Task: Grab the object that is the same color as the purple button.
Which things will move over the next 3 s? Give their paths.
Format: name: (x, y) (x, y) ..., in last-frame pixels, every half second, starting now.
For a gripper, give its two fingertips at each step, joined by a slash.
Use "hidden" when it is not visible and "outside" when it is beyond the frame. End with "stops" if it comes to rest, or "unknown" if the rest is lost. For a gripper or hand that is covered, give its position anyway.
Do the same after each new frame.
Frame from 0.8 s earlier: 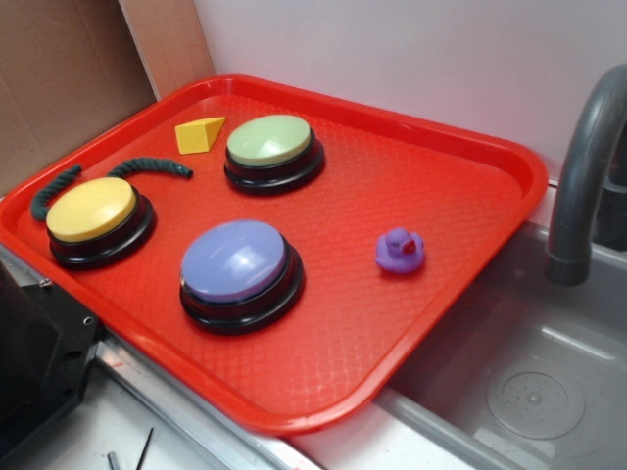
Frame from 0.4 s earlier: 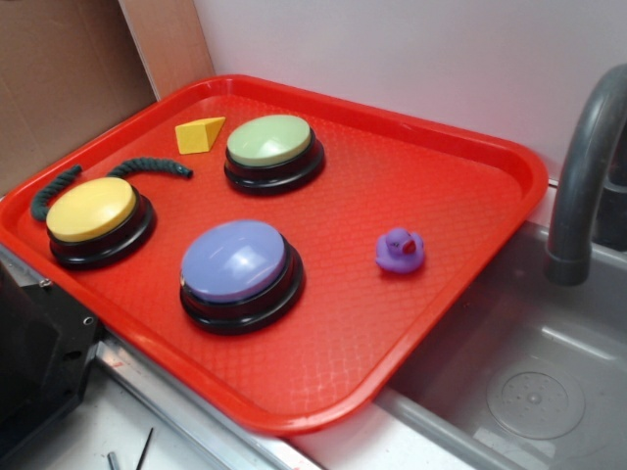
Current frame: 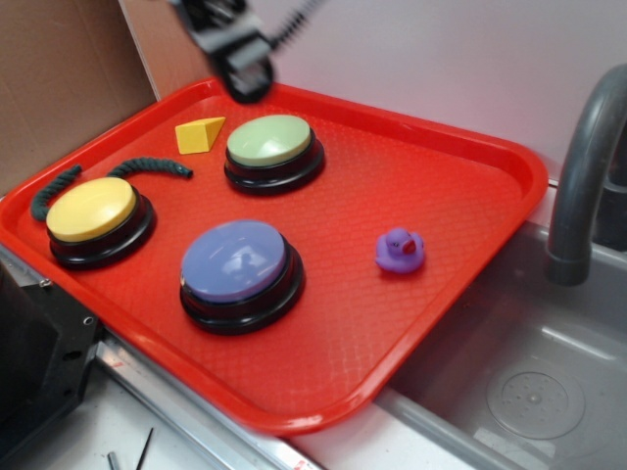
robot's right gripper: (211, 52)/(243, 89) (360, 147)/(344, 213) (362, 153)/(345, 221) (383, 190)/(364, 252) (417, 223)/(399, 290) (422, 248)/(402, 312) (412, 257)/(401, 299)

